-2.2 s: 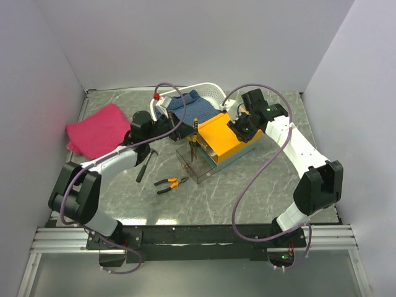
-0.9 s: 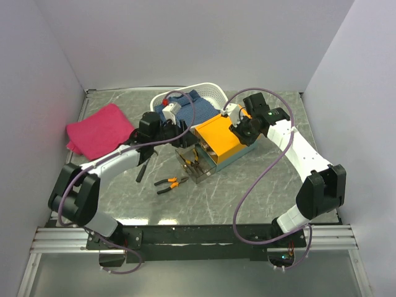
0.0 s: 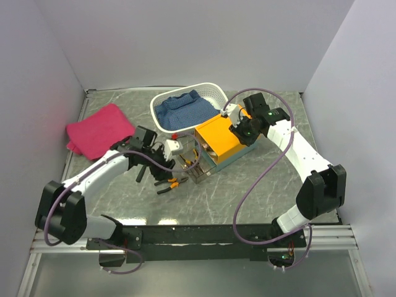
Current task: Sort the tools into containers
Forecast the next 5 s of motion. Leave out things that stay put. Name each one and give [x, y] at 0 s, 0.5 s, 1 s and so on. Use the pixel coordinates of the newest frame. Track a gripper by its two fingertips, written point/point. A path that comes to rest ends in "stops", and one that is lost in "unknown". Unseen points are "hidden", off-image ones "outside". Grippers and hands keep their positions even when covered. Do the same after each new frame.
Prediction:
orange and black combination pliers: [171, 184] [173, 183] [171, 175] [183, 163] [190, 162] [194, 164] [198, 164] [198, 161] [201, 163] stops
robot's left gripper: [169, 168]/[172, 178] [167, 182]/[170, 192] [167, 183]/[167, 183] [177, 163]/[177, 163] [184, 154]/[184, 154] [184, 163]/[184, 163] [192, 159]/[190, 163] [194, 151]/[189, 163] [196, 161]/[193, 171] [200, 161]/[198, 171] [205, 162]/[205, 162]

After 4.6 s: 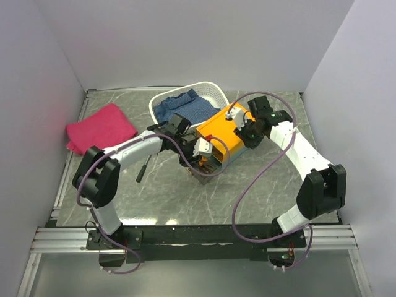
yellow utility knife: hidden hidden hidden hidden [126, 147] [126, 147] [128, 148] [132, 149] [147, 151] [183, 152] [196, 155]
robot's left gripper: [201, 160]/[200, 167] [204, 164]/[204, 164] [203, 172]/[203, 172] [201, 162]/[200, 164] [150, 145]/[155, 154] [132, 146]/[140, 147] [125, 151]/[136, 151] [130, 154]/[135, 153] [145, 156]/[149, 157] [174, 150]/[176, 153] [186, 151]/[186, 156]
robot's right gripper: [247, 146]/[248, 143] [247, 146]/[249, 144] [246, 148]/[247, 146] [245, 148]/[246, 146] [245, 140]/[247, 136] [240, 122]/[244, 117] [240, 123]/[244, 118] [240, 123]/[244, 119] [239, 123]/[242, 119] [238, 125]/[242, 121] [239, 127]/[243, 123]

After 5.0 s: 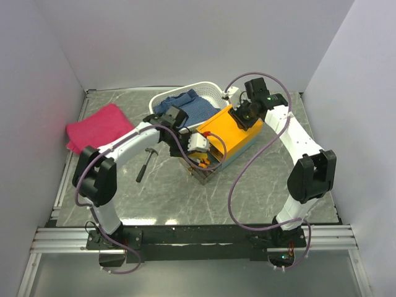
yellow utility knife: [197, 155] [199, 160] [199, 160] [199, 160] [205, 156] hidden hidden hidden hidden hidden hidden
black-handled hammer: [145, 165] [145, 165] [145, 165] [145, 165] [145, 165] [145, 165] [145, 165] [146, 159] [151, 118] [193, 84] [231, 113]
clear plastic drawer: [201, 161] [201, 161] [201, 161] [201, 161] [207, 158] [218, 151] stops
robot's left gripper: [186, 152]/[186, 157] [191, 151]/[190, 155] [192, 143]/[190, 154] [180, 160]/[180, 160] [193, 162]/[193, 162] [206, 151]/[206, 151] [158, 136]/[167, 142] [140, 165]/[148, 168] [150, 141]/[151, 141] [198, 86]/[198, 86] [235, 112]/[235, 112]
robot's right gripper: [239, 127]/[243, 123] [239, 127]/[242, 123] [240, 127]/[243, 123] [242, 125]/[242, 125] [238, 128]/[238, 128] [234, 128]/[234, 128] [234, 128]/[234, 128] [233, 128]/[234, 127] [236, 127]/[238, 126] [265, 110]/[267, 109] [276, 120]/[279, 119]

